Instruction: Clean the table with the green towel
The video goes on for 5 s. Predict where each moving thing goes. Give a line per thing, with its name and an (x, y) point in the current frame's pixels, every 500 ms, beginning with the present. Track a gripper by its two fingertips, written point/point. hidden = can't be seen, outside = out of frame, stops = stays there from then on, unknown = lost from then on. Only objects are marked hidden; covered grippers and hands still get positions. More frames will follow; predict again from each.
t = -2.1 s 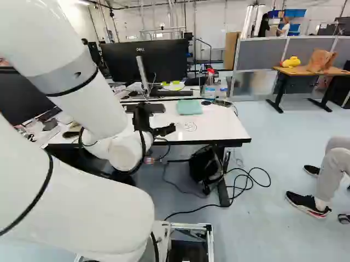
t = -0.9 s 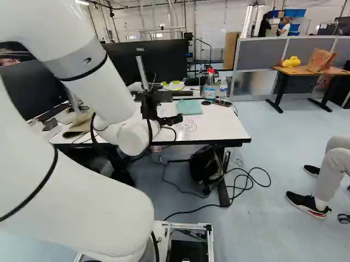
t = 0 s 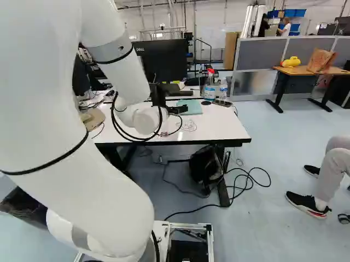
robot's right gripper: (164, 106)/(186, 107) (166, 103)/(187, 103) (167, 100)/(187, 100) (169, 97)/(188, 97) (170, 96)/(188, 96) (171, 97)/(188, 97) (173, 100)/(190, 101) (176, 104)/(193, 105) (180, 108)/(197, 109) (181, 109)/(198, 110) (186, 110)/(193, 110)

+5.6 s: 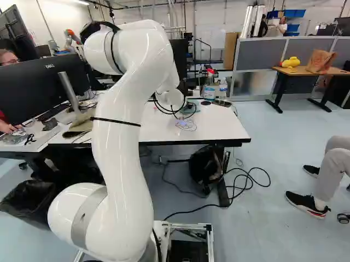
green towel: (189, 108) (188, 106) (187, 104) (185, 102) (184, 101) (181, 103) (179, 106) (178, 110) (179, 114) (180, 117) (182, 121)
robot's right gripper: (188, 109)/(191, 109) (188, 105)/(191, 105) (188, 100)/(191, 100) (187, 96)/(191, 96) (184, 97)/(188, 97) (181, 100)/(185, 100) (179, 103)/(183, 103) (178, 106)/(182, 107) (179, 109)/(183, 109) (181, 113)/(185, 113) (182, 118)/(186, 118)

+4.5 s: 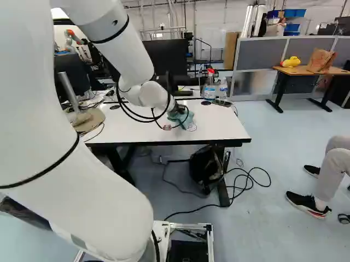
green towel: (180, 117) (182, 121) (184, 124) (185, 126) (187, 127) (189, 127) (190, 127) (191, 126) (192, 123) (192, 119) (189, 117)
robot's right gripper: (181, 113)/(185, 113) (182, 118)/(186, 118) (184, 122)/(188, 123) (186, 127)/(190, 127) (188, 129)/(192, 129) (191, 128)/(195, 129) (193, 129)/(197, 130) (193, 129)/(197, 130) (193, 125)/(197, 126) (193, 121)/(197, 121) (189, 118)/(192, 118)

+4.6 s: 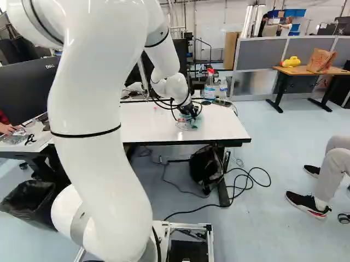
green towel: (191, 118) (189, 117) (184, 120) (180, 123) (183, 125) (188, 126) (193, 126) (195, 122) (193, 118) (187, 120) (180, 123)
robot's right gripper: (192, 120)/(196, 120) (187, 118)/(191, 118) (182, 120)/(185, 121) (178, 125)/(182, 125) (178, 129)/(182, 129) (186, 129)/(190, 129) (194, 127)/(198, 128) (195, 122)/(199, 123) (191, 119)/(195, 120) (184, 121)/(188, 121) (177, 124)/(181, 124)

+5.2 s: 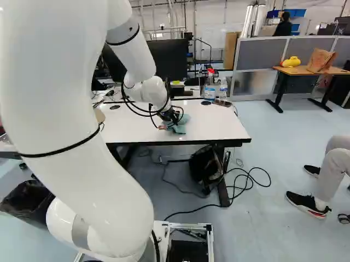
green towel: (177, 124) (173, 128) (176, 131) (183, 132) (189, 130) (190, 126) (187, 123) (184, 120) (176, 120) (169, 121) (161, 125)
robot's right gripper: (174, 125)/(178, 126) (171, 130)/(175, 130) (174, 134)/(178, 134) (183, 134)/(187, 134) (190, 130)/(194, 131) (189, 125)/(193, 126) (185, 122)/(189, 122) (184, 117)/(187, 117) (176, 117)/(180, 117) (168, 119)/(171, 119) (160, 122)/(164, 122)

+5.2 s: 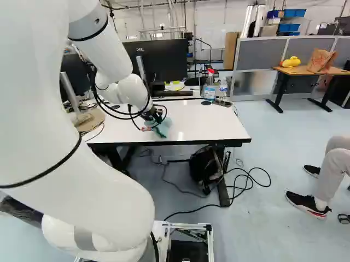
green towel: (159, 126) (157, 127) (157, 125) (160, 120) (166, 118) (174, 118) (181, 118) (184, 118) (185, 119) (185, 121) (185, 122)
robot's right gripper: (158, 124)/(162, 124) (157, 125)/(161, 125) (157, 123)/(161, 123) (160, 115)/(164, 115) (165, 114)/(169, 114) (173, 115)/(177, 115) (181, 114)/(185, 115) (184, 114)/(188, 114) (184, 119)/(188, 119) (184, 124)/(188, 124) (184, 124)/(188, 124)

